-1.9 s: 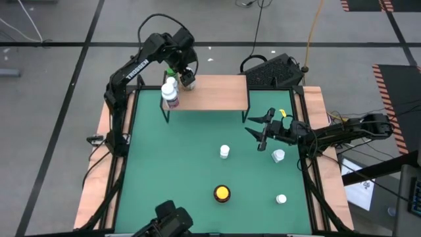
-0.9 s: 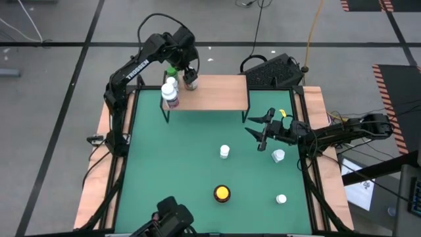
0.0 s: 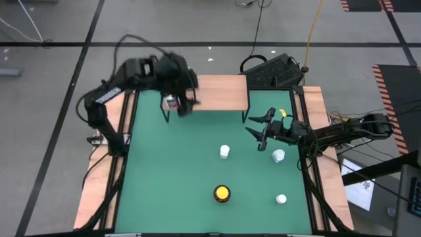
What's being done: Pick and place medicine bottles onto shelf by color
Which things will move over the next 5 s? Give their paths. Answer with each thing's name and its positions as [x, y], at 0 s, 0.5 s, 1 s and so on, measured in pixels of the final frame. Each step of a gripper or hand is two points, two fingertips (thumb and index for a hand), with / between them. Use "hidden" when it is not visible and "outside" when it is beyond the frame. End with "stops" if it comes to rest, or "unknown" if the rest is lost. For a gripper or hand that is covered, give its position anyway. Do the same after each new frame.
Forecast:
brown bottle with yellow cap: [222, 194] [222, 194] [222, 194] [222, 194] [222, 194] [217, 179] [205, 130] [192, 98] [188, 93] stops
robot's left gripper: [198, 88]/[201, 103] [218, 159]/[219, 173] [222, 185]/[217, 198] [227, 184]/[221, 201] [229, 189]/[222, 202] [226, 179]/[223, 189] [210, 118]/[212, 130] [194, 82]/[197, 93] [191, 82]/[194, 88] [205, 88]/[206, 95] [231, 137]/[230, 150]
robot's right gripper: [245, 126]/[248, 118] [244, 131]/[246, 122] [244, 136]/[245, 128] stops

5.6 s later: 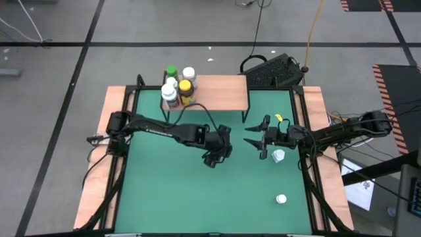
small white bottle with blue label: hidden hidden [224, 151] hidden hidden hidden [221, 150] [221, 150] [223, 151] [225, 148] [223, 111]
robot's left gripper: [230, 145]/[225, 154] [227, 147]/[222, 154] [230, 144]/[225, 151] [231, 150]/[226, 159] [230, 145]/[229, 154] [229, 142]/[226, 151] [226, 142]/[221, 152] [222, 141]/[217, 150] [223, 144]/[221, 151] [223, 143]/[223, 150] [222, 101]/[224, 108]

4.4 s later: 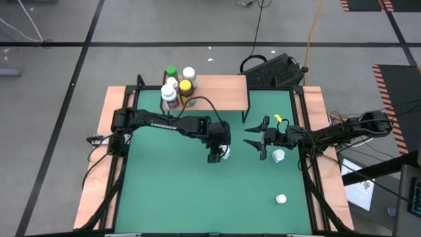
small white bottle with blue label: [224, 151] [225, 120] [213, 75] [207, 77] [220, 108] [231, 147] [233, 152] [233, 147] [233, 138] [234, 130] [234, 125]
robot's left gripper: [223, 144]/[223, 151] [222, 112]/[223, 120] [209, 71]/[212, 78] [201, 73]/[205, 79] [218, 98]/[218, 106] [234, 141]/[229, 150] [236, 146]/[230, 154] [235, 142]/[230, 151] [233, 134]/[231, 144] [228, 118]/[235, 132] [229, 122]/[237, 130]
robot's right gripper: [243, 138]/[244, 130] [244, 138]/[245, 129] [243, 138]/[244, 130] [243, 138]/[244, 129] [244, 134]/[246, 125] [248, 149]/[244, 137] [241, 161]/[235, 144] [238, 158]/[235, 145] [235, 148]/[235, 138] [236, 135]/[241, 126] [234, 132]/[239, 125]

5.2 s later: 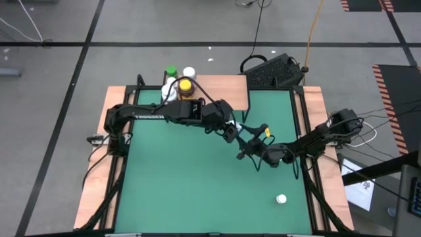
small white bottle with blue label: [234, 126] [236, 124] [236, 125] [235, 125] [230, 120] [218, 96] [208, 77] [210, 79] [212, 81] [212, 82] [209, 81]
human hand: outside outside outside outside outside outside outside outside [191, 236]/[189, 233] [191, 236]/[191, 226] [183, 234]/[188, 220]
robot's left gripper: [228, 121]/[236, 129] [227, 117]/[235, 126] [231, 122]/[235, 127] [231, 122]/[234, 128] [226, 111]/[227, 119] [209, 76]/[211, 85] [206, 77]/[207, 85] [207, 94]/[206, 102] [209, 79]/[209, 87] [211, 78]/[211, 85] [207, 77]/[207, 84]
robot's right gripper: [234, 132]/[239, 125] [235, 131]/[241, 123] [235, 131]/[241, 124] [233, 132]/[242, 122] [237, 135]/[248, 125] [237, 138]/[247, 127] [234, 137]/[244, 126] [232, 139]/[239, 126] [228, 140]/[232, 127] stops

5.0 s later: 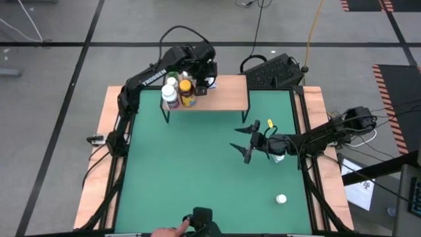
human hand: [183, 234]/[188, 220] [179, 232]/[186, 216] [179, 232]/[186, 216] [179, 233]/[187, 217] [182, 234]/[188, 219] [185, 236]/[190, 221] [191, 236]/[193, 228] outside outside outside outside
robot's left gripper: [207, 77]/[207, 84] [205, 75]/[205, 82] [205, 75]/[205, 82] [205, 75]/[205, 82] [205, 73]/[206, 82] [209, 74]/[209, 83] [214, 80]/[214, 89] [223, 101]/[224, 110] [227, 125]/[227, 130] [217, 138]/[218, 140] [220, 144]/[220, 146]
robot's right gripper: [230, 143]/[234, 130] [230, 143]/[234, 130] [230, 143]/[234, 130] [230, 143]/[234, 130] [230, 143]/[234, 130] [230, 143]/[234, 130] [230, 143]/[234, 130] [231, 146]/[235, 133] [233, 154]/[237, 141] stops

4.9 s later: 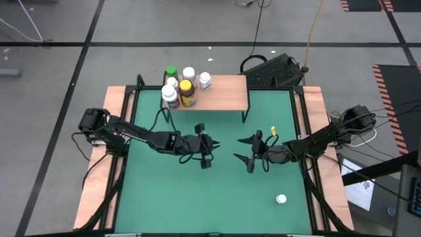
small square white bottle: hidden hidden hidden hidden [278, 156] [274, 155] [266, 154] [265, 153] [263, 154] [259, 154] [257, 155]
robot's left gripper: [220, 144]/[220, 146] [221, 142]/[222, 145] [221, 131]/[224, 141] [228, 134]/[228, 143] [231, 136]/[231, 145] [241, 141]/[240, 150] [241, 142]/[240, 151] [240, 142]/[239, 150] [240, 139]/[239, 148] [242, 141]/[242, 150] [251, 139]/[250, 153]
robot's right gripper: [233, 153]/[237, 141] [234, 155]/[238, 143] [251, 155]/[256, 145] [270, 184]/[275, 177] [276, 177]/[282, 171] [275, 162]/[281, 156] [265, 159]/[269, 151] [268, 161]/[270, 156] [268, 147]/[268, 147] [255, 148]/[255, 148] [258, 134]/[259, 132]

